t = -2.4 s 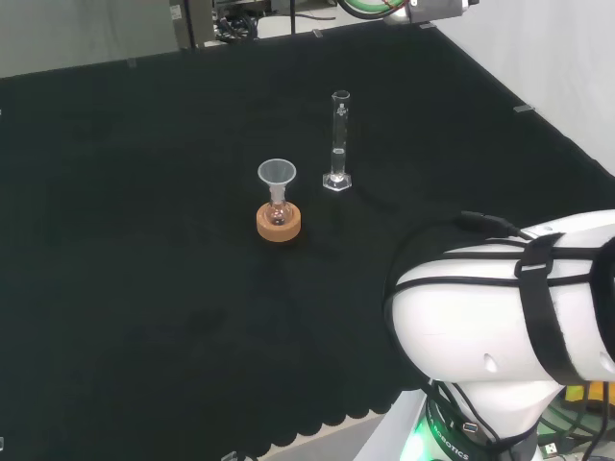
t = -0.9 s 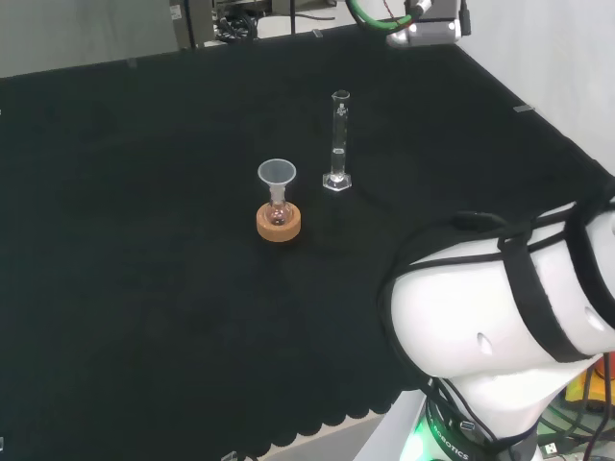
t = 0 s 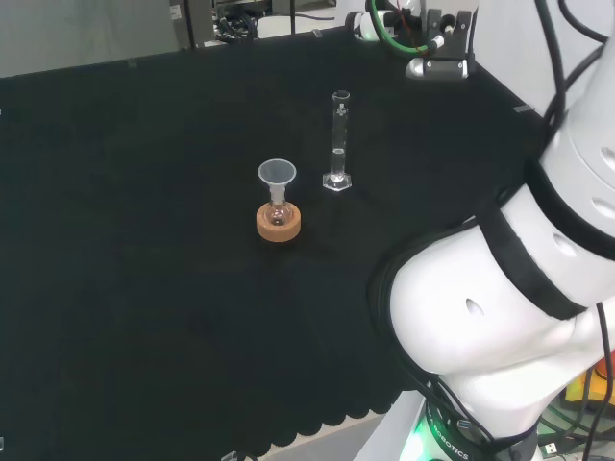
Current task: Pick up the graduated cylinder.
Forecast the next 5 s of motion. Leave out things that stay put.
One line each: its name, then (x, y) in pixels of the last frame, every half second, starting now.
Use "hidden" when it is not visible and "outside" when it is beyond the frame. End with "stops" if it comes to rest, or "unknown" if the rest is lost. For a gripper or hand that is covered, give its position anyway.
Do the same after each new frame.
robot's hand: (366, 11) (368, 37) (363, 37) outside outside (360, 87) (360, 102) (356, 122) (349, 131) (340, 133) (333, 134)

